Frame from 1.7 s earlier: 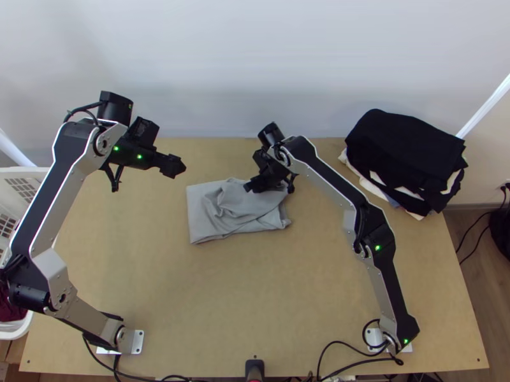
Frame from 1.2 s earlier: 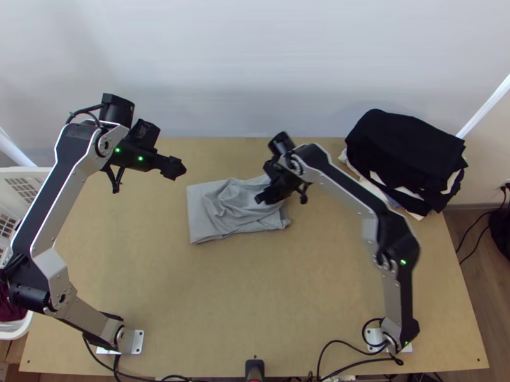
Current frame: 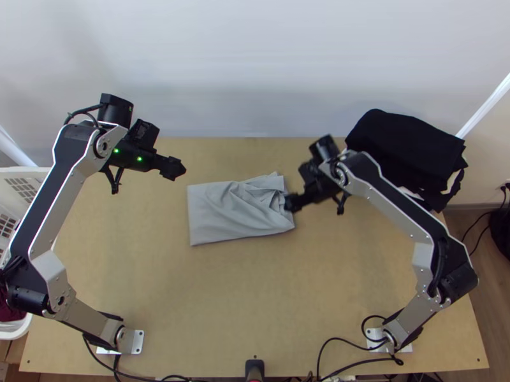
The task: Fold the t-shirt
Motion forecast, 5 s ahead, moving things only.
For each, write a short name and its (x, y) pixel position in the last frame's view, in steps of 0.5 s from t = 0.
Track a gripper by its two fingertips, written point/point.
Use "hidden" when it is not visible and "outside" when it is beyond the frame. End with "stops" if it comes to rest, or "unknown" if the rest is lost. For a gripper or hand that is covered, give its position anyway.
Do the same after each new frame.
robot's left gripper: (177, 166)/(177, 166) (177, 166)/(177, 166) (176, 166)/(176, 166) (176, 166)/(176, 166) (176, 166)/(176, 166) (174, 165)/(174, 165) (171, 164)/(171, 164) (171, 164)/(171, 164) stops
robot's right gripper: (294, 202)/(294, 202) (274, 186)/(274, 186) (267, 186)/(267, 186) (267, 183)/(267, 183) (269, 177)/(269, 177) (265, 183)/(265, 183) (266, 187)/(266, 187) (276, 173)/(276, 173) (280, 167)/(280, 167) (293, 154)/(293, 154) (276, 188)/(276, 188)

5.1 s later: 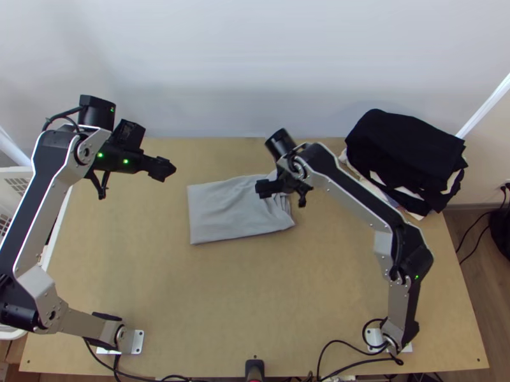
light grey t-shirt: (240, 208) (240, 208) (241, 207) (241, 207) (241, 207) (240, 204) (238, 198) (282, 147) (358, 82) (395, 75) (403, 98)
robot's left gripper: (166, 165)/(166, 165) (163, 165)/(163, 165) (162, 166)/(162, 166) (161, 166)/(161, 166) (156, 167)/(156, 167) (155, 168)/(155, 168) (148, 168)/(148, 168) stops
robot's right gripper: (278, 189)/(278, 189) (275, 197)/(275, 197) (283, 192)/(283, 192) (280, 197)/(280, 197) (282, 195)/(282, 195) (263, 201)/(263, 201) (244, 205)/(244, 205) (290, 125)/(290, 125) (378, 45)/(378, 45) (409, 57)/(409, 57) (422, 81)/(422, 81)

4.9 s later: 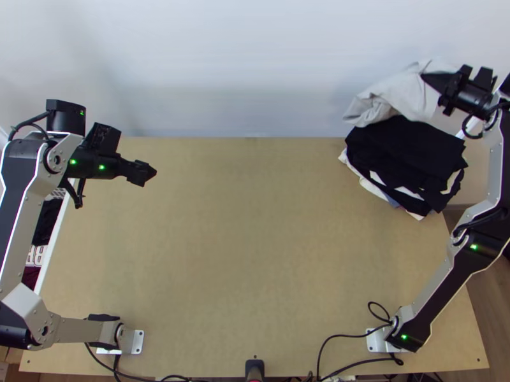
light grey t-shirt: (402, 95) (404, 111) (406, 127) (407, 131) (408, 132) (411, 133) (413, 134) stops
robot's left gripper: (146, 168)/(146, 168) (149, 168)/(149, 168) (152, 170)/(152, 170) (150, 171)/(150, 171) (145, 171)/(145, 171) (145, 171)/(145, 171) (142, 172)/(142, 172) (136, 171)/(136, 171) (125, 158)/(125, 158) (70, 132)/(70, 132) outside
robot's right gripper: (420, 75)/(420, 75) (425, 111)/(425, 111) (471, 141)/(471, 141) (468, 92)/(468, 92) (425, 116)/(425, 116) (442, 131)/(442, 131) (430, 90)/(430, 90) (401, 116)/(401, 116) (453, 94)/(453, 94) (451, 132)/(451, 132) outside

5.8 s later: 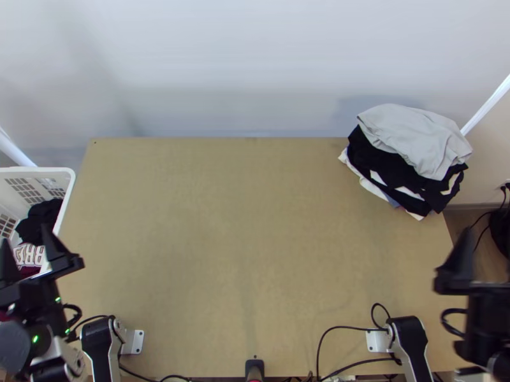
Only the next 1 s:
robot's left gripper: (29, 227)/(29, 227) (82, 232)/(82, 232) (85, 232)/(85, 232)
robot's right gripper: (495, 224)/(495, 224) (400, 225)/(400, 225) (412, 229)/(412, 229)

